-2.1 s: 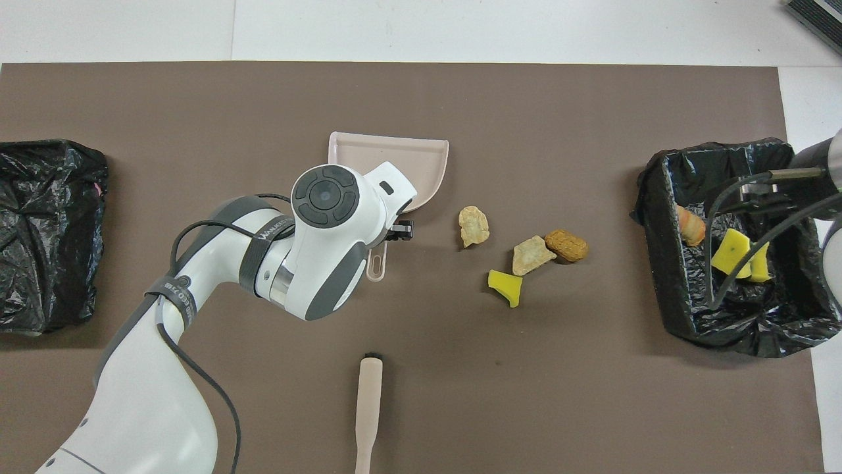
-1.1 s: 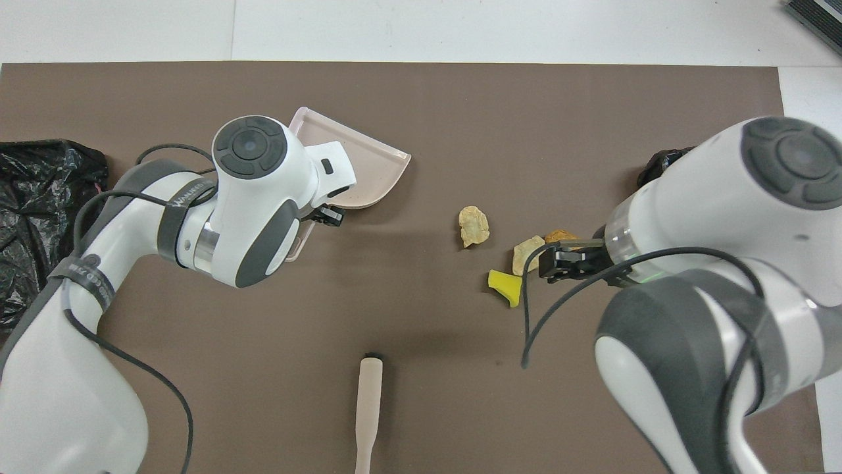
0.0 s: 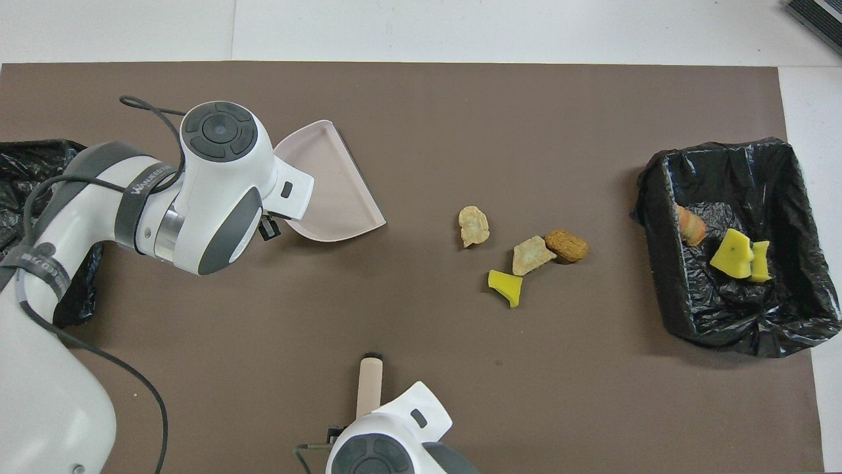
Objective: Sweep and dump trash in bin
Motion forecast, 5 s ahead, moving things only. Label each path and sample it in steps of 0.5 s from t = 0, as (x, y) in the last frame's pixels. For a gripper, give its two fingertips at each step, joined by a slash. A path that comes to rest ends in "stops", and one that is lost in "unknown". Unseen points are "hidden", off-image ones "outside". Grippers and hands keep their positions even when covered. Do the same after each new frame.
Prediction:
pale pink dustpan: (316, 186) (317, 205) (334, 220) (346, 232) (355, 243) (358, 246) (361, 248) (365, 256) (369, 271) (371, 282) (366, 282)
beige hand brush: (367, 428) (367, 428) (367, 428) (395, 399) (441, 354) (547, 292) (636, 271) (578, 285) (522, 291) (467, 299) (429, 301)
small croissant piece: (474, 225) (474, 225) (474, 225) (474, 225) (474, 225) (474, 225) (474, 225) (474, 225) (462, 223) (431, 220) (405, 220)
large croissant piece: (531, 254) (531, 254) (531, 254) (531, 254) (531, 254) (531, 254) (531, 254) (516, 253) (484, 256) (435, 264) (391, 270)
brown nugget: (567, 245) (567, 245) (567, 245) (567, 245) (567, 245) (567, 245) (567, 245) (544, 237) (502, 229) (452, 231) (415, 230)
yellow sponge piece: (505, 286) (505, 286) (505, 286) (505, 286) (505, 286) (505, 286) (505, 286) (505, 286) (489, 292) (447, 306) (408, 314)
robot's left gripper: (263, 218)/(256, 203) (260, 226)/(256, 210) (278, 237)/(274, 220) (289, 246)/(286, 230) (300, 256)/(298, 239) (302, 259)/(301, 242) (305, 260)/(304, 243) (310, 263)/(309, 246) (314, 290)/(313, 273) (314, 297)/(313, 280) (313, 300)/(311, 283)
robot's right gripper: (411, 435)/(355, 430) outside outside (365, 460)/(351, 459) (442, 396)/(427, 395) (555, 328)/(540, 328) (646, 303)/(632, 304) (584, 312)/(571, 312) (525, 322)/(512, 321) (470, 329)/(457, 329) (409, 345)/(396, 345)

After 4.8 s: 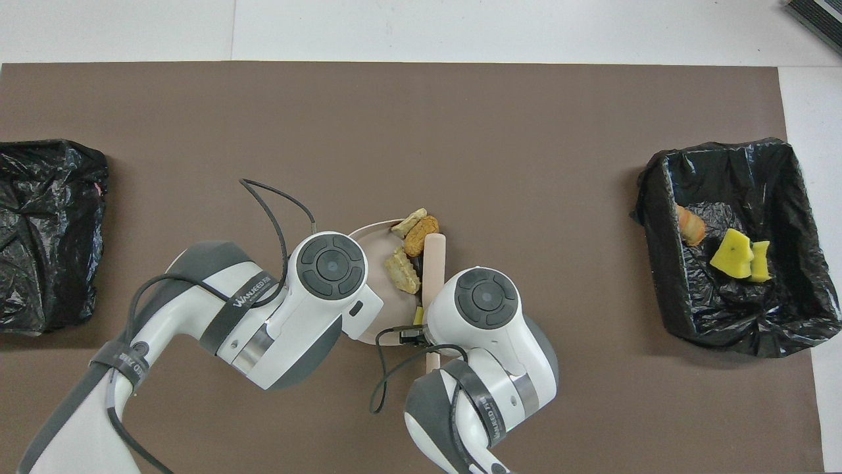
pale pink dustpan: (370, 283) (361, 280) (350, 272) (341, 266) (337, 264) (337, 263) (339, 265) (348, 272) (354, 277) (341, 269) (326, 262)
beige hand brush: (433, 305) (425, 296) (449, 278) (501, 260) (466, 261) hidden hidden hidden hidden hidden hidden
small croissant piece: (409, 221) (398, 219) (390, 209) (384, 199) (384, 198) (384, 198) (387, 198) (399, 202) stops
large croissant piece: (403, 270) (375, 270) (349, 264) (336, 258) (332, 256) (331, 255) (334, 257) (346, 264) (354, 269) (338, 263) (321, 256)
brown nugget: (421, 234) (405, 223) (403, 220) (428, 276) hidden hidden (430, 299) (424, 302) hidden (370, 274) (359, 268)
yellow sponge piece: (418, 316) (394, 312) (374, 306) (365, 299) (362, 296) (362, 296) (364, 298) (371, 305) hidden (354, 303) (344, 298)
robot's left gripper: (313, 299)/(312, 283) (312, 298)/(310, 281) (294, 291)/(291, 274) (282, 287)/(279, 270) (279, 285)/(275, 269) (278, 285)/(274, 269) (278, 285)/(274, 269) (293, 294)/(290, 278) (300, 298)/(297, 282) (283, 291)/(279, 275) (271, 288)/(267, 272)
robot's right gripper: (435, 342)/(423, 342) (399, 342)/(386, 343) (458, 319)/(444, 319) (519, 294)/(506, 299) (480, 289)/(468, 293) (467, 321)/(454, 323) (482, 363)/(468, 362) (434, 400)/(420, 398) (399, 381)/(385, 382) (467, 335)/(453, 338) (463, 277)/(449, 281)

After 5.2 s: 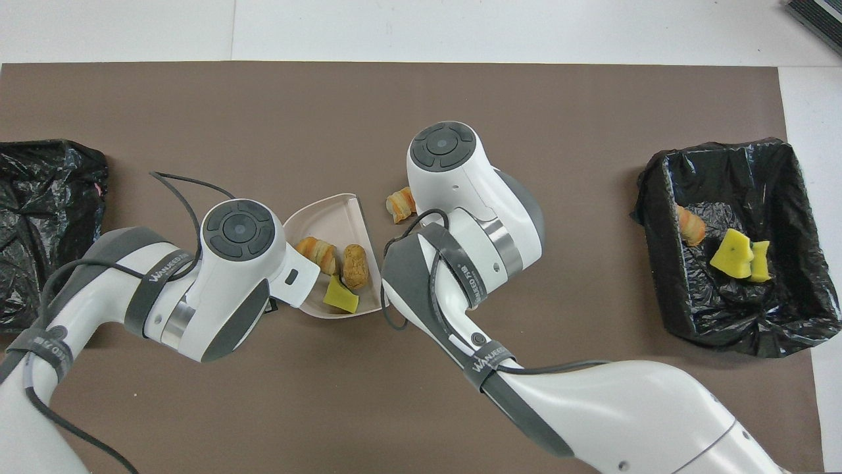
pale pink dustpan: (321, 259) (308, 255) (303, 253) (303, 253) (304, 253) (304, 253) (301, 252) (288, 249) (284, 250) (277, 246) (273, 244)
beige hand brush: hidden (426, 235) (374, 252) (377, 251) (416, 241) (391, 259) (368, 273) (363, 292) (339, 310) (357, 305) hidden
small croissant piece: (405, 203) (394, 208) (366, 222) (371, 222) (369, 224) (358, 230) (339, 239) (334, 242) (319, 245) (338, 231) (338, 228)
large croissant piece: (316, 254) (304, 249) (298, 248) (297, 248) (297, 248) (295, 248) (291, 248) (282, 246) (279, 248) (272, 245) (269, 244)
brown nugget: (354, 266) (343, 260) (335, 257) (330, 260) (330, 261) (326, 262) (320, 264) (314, 262) (306, 265) (309, 259) (307, 256)
yellow sponge piece: (339, 296) (329, 290) (322, 287) (319, 290) (321, 291) (319, 291) (316, 290) (307, 288) (304, 288) (300, 284) (297, 282)
robot's left gripper: (265, 286)/(260, 270) (254, 283)/(249, 267) (248, 282)/(242, 266) (248, 282)/(243, 266) (248, 282)/(243, 266) (246, 281)/(241, 265) (245, 280)/(240, 264) (232, 273)/(228, 257) (232, 273)/(228, 257) (222, 267)/(218, 251) (219, 265)/(215, 249)
robot's right gripper: (462, 262)/(449, 265) (446, 257)/(434, 261) (382, 288)/(369, 292) (389, 286)/(376, 289) (438, 273)/(426, 276) (396, 293)/(383, 296) (381, 301)/(368, 302) (365, 329)/(351, 330) (337, 348)/(323, 348) (364, 338)/(349, 336) (390, 325)/(377, 324)

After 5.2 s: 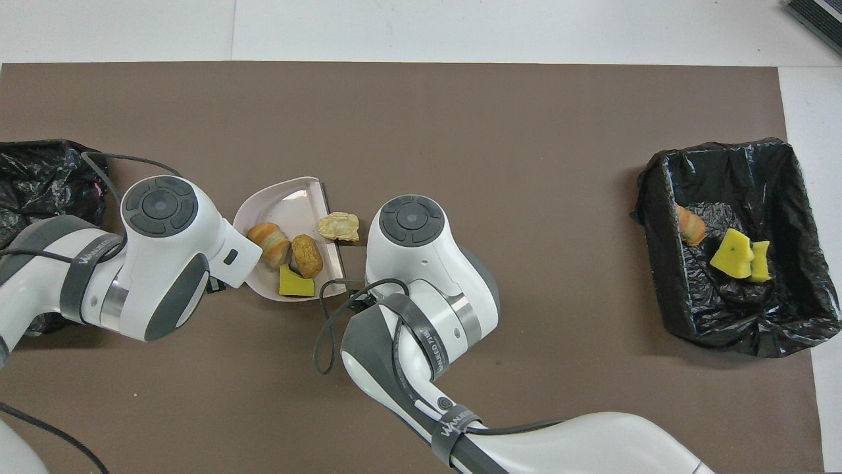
pale pink dustpan: (272, 244) (268, 242) (268, 241) (268, 239) (277, 244) (286, 251) (282, 265) stops
beige hand brush: hidden (342, 308) hidden hidden hidden hidden hidden (324, 317) hidden (356, 310) (332, 314)
small croissant piece: (338, 226) (325, 223) (327, 221) (334, 220) (340, 224) (347, 228) (334, 238) (323, 248) (343, 245) (337, 248) (317, 255)
large croissant piece: (268, 244) (265, 242) (264, 241) (265, 239) (274, 243) (283, 250) (277, 265) stops
brown nugget: (307, 255) (303, 254) (300, 253) (301, 251) (309, 257) (317, 266) (311, 279) (305, 284) (310, 281) (309, 280) (302, 284)
yellow sponge piece: (296, 282) (292, 280) (290, 279) (290, 278) (297, 283) (305, 291) (298, 304) stops
robot's left gripper: (219, 265)/(215, 249) (215, 265)/(211, 249) (215, 265)/(212, 249) (215, 262)/(211, 246) (230, 264)/(227, 247) (232, 270)/(229, 254) (224, 285)/(222, 269) stops
robot's right gripper: (392, 320)/(379, 319) (354, 343)/(341, 344) (330, 353)/(316, 355) (360, 348)/(346, 349) (392, 333)/(378, 334) (394, 326)/(380, 327) (365, 334)/(351, 336) (332, 359)/(317, 361) (360, 356)/(345, 358) (389, 328)/(376, 329) (334, 354)/(320, 356)

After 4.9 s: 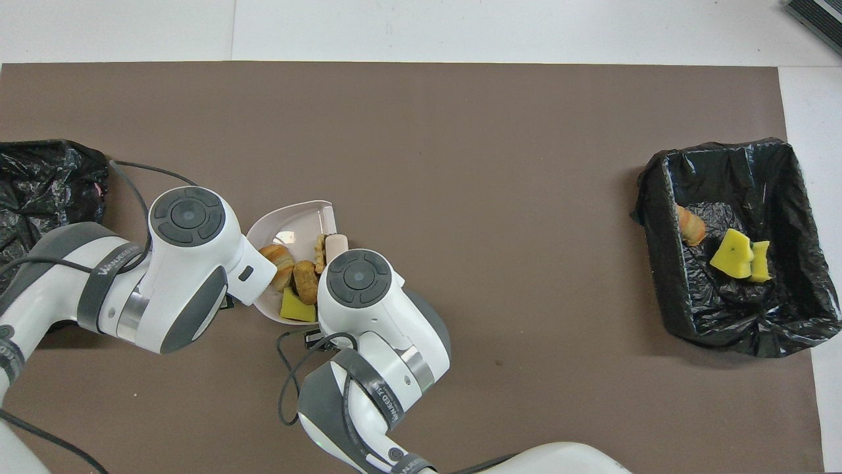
pale pink dustpan: (283, 265) (280, 265) (276, 256) (253, 240) (166, 215) (72, 207) hidden hidden hidden hidden hidden
beige hand brush: (337, 311) (319, 321) (344, 312) (359, 328) (357, 362) (351, 385) (360, 387) hidden (360, 387) stops
small croissant piece: (322, 253) (303, 261) (312, 250) (289, 234) (205, 208) (116, 199) hidden hidden hidden (37, 241) (37, 241)
large croissant piece: (276, 265) (270, 270) (266, 264) (242, 248) (155, 224) (64, 219) hidden hidden (8, 234) (3, 242) (3, 242)
brown nugget: (305, 282) (292, 291) (300, 279) (276, 263) (192, 240) (104, 234) hidden hidden hidden (12, 274) (12, 274)
yellow sponge piece: (297, 305) (288, 307) (294, 300) (271, 285) (187, 264) (99, 259) hidden hidden hidden hidden hidden
robot's left gripper: (226, 283)/(224, 267) (222, 282)/(221, 266) (219, 274)/(217, 258) (204, 263)/(202, 246) (107, 237)/(104, 219) outside outside outside outside outside outside
robot's right gripper: (353, 343)/(340, 346) (323, 360)/(310, 361) (353, 343)/(339, 344) (381, 354)/(368, 355) (364, 407)/(349, 408) (361, 420)/(347, 421) (383, 404)/(345, 408) (437, 330)/(381, 340) (544, 251)/(488, 272) (660, 188)/(601, 211) (737, 165)/(671, 175)

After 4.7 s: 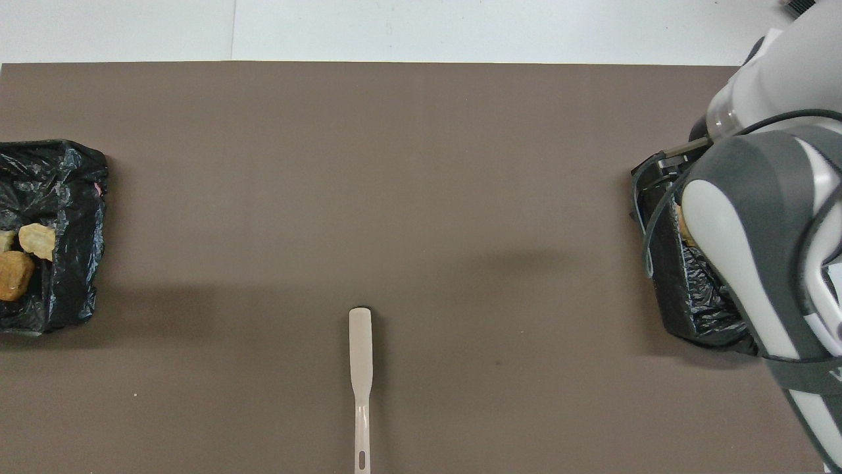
pale pink dustpan: hidden hidden (20, 207) (86, 190) (182, 174) (286, 170) (320, 146) (346, 144) (372, 155) (381, 171) (382, 176)
robot's left gripper: outside outside outside outside (116, 218)/(104, 201) (260, 231)/(243, 224) (328, 200)/(310, 201) (352, 196)/(335, 197) (382, 211)/(365, 211) (385, 217)/(368, 218) (379, 207)/(329, 210)
robot's right gripper: (711, 166)/(647, 184) (760, 165)/(693, 172) (789, 173)/(717, 175) (807, 201)/(736, 195) (806, 218)/(735, 213) stops

